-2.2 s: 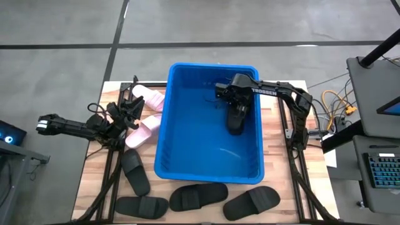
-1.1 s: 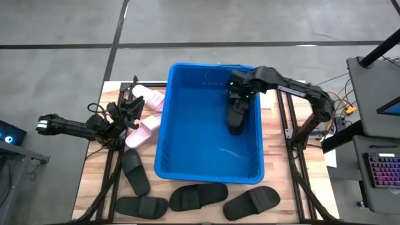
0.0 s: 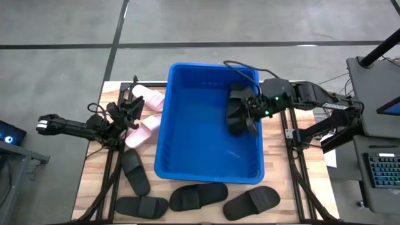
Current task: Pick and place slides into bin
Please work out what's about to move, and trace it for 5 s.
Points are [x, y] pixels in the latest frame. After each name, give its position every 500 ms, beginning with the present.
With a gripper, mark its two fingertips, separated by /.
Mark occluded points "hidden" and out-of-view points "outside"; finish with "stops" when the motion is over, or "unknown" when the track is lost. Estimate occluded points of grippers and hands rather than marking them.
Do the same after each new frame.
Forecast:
robot's right gripper: [227, 126]/[227, 118] [229, 137]/[230, 131] [221, 143]/[222, 136] [218, 154]/[221, 150] [211, 156]/[213, 151] [242, 187]/[247, 180] [257, 193]/[264, 187] [254, 196]/[261, 192] [260, 199]/[267, 194] [267, 207]/[273, 202] [264, 203]/[270, 199]

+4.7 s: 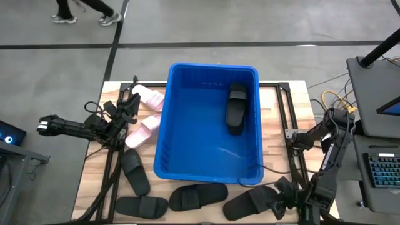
black slide sandal: [251, 203] [250, 204] [250, 205] [245, 205] [242, 205] [241, 206] [240, 206] [239, 207] [242, 203] [243, 202] [237, 194]
robot's right gripper: [266, 205]/[271, 200] [265, 204]/[271, 199] [262, 212]/[268, 208] [256, 209]/[261, 206] [252, 209]/[257, 205] [251, 208]/[256, 205] [251, 207]/[254, 205] [252, 209]/[252, 209] [254, 204]/[254, 204] [258, 196]/[258, 196] [255, 199]/[255, 199]

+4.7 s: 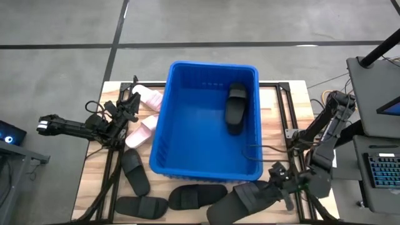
black slide sandal: [242, 202] [234, 188] [225, 173] [215, 152] [212, 131] [212, 132] [214, 136] [215, 138] [210, 130] [207, 126] [209, 124]
robot's left gripper: [138, 94]/[139, 95] [138, 94]/[140, 95] [139, 94]/[140, 96] [142, 97]/[141, 102] [146, 90]/[148, 97] [158, 91]/[161, 99] [180, 96]/[183, 104] [192, 100]/[195, 108] [191, 108]/[193, 116] [197, 108]/[198, 115] [204, 106]/[206, 112]
robot's right gripper: [256, 195]/[256, 195] [255, 198]/[255, 198] [247, 186]/[247, 186] [228, 149]/[228, 149] [222, 127]/[222, 127] [219, 125]/[219, 125] [222, 132]/[222, 132] [223, 128]/[223, 128] [218, 119]/[218, 119] stops

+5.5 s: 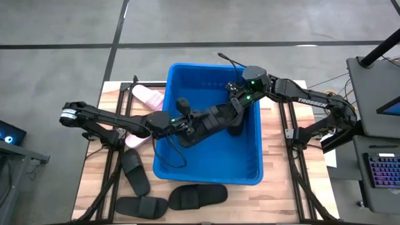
black slide sandal: [209, 124] [209, 122] [209, 119] [208, 116] [207, 112] [205, 106] [205, 100] [210, 97] [212, 103] stops
robot's left gripper: [205, 108]/[205, 110] [204, 106]/[204, 106] [201, 102]/[201, 102] [198, 98]/[198, 98] [196, 95]/[196, 95] [190, 89]/[190, 89] [196, 82]/[196, 82] [205, 83]/[205, 83] [207, 91]/[207, 91] stops
robot's right gripper: [215, 117]/[215, 117] [215, 113]/[215, 113] [216, 102]/[216, 102] [216, 94]/[216, 94] [216, 88]/[216, 85] [222, 64]/[221, 60] [235, 62]/[234, 57] [245, 70]/[244, 65] stops

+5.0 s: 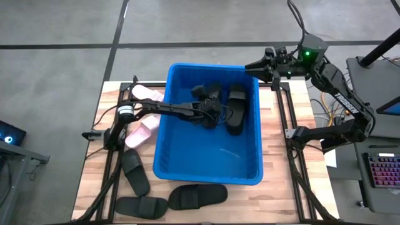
robot's left gripper: [208, 93]/[208, 93] [212, 94]/[212, 94] [213, 94]/[215, 96] [219, 95]/[223, 104] [216, 95]/[220, 104] [211, 91]/[214, 97] [200, 122]/[200, 125] [186, 168]/[183, 173] [180, 199]/[179, 205] [189, 201]/[193, 204] [210, 203]/[217, 204]
robot's right gripper: [245, 71]/[245, 68] [245, 71]/[245, 68] [247, 69]/[246, 66] [247, 69]/[246, 66] [247, 69]/[246, 66] [247, 69]/[246, 65] [249, 58]/[250, 53] [248, 62]/[250, 59] [248, 69]/[249, 67] [245, 69]/[247, 67] [236, 71]/[237, 68]

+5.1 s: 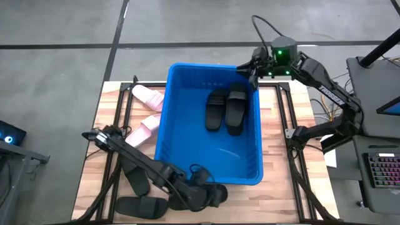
black slide sandal: [198, 196] [198, 196] [198, 196] [198, 196] [198, 196] [198, 196] [198, 196] [198, 196] [199, 195] [196, 188] [193, 182]
robot's left gripper: [213, 200]/[220, 201] [210, 205]/[218, 206] [201, 207]/[210, 207] [211, 194]/[219, 196] [191, 217]/[199, 219] [180, 214]/[187, 215] [183, 207]/[190, 208] [186, 207]/[191, 207] [189, 206]/[193, 206] [194, 204]/[194, 204] [181, 196]/[181, 196]

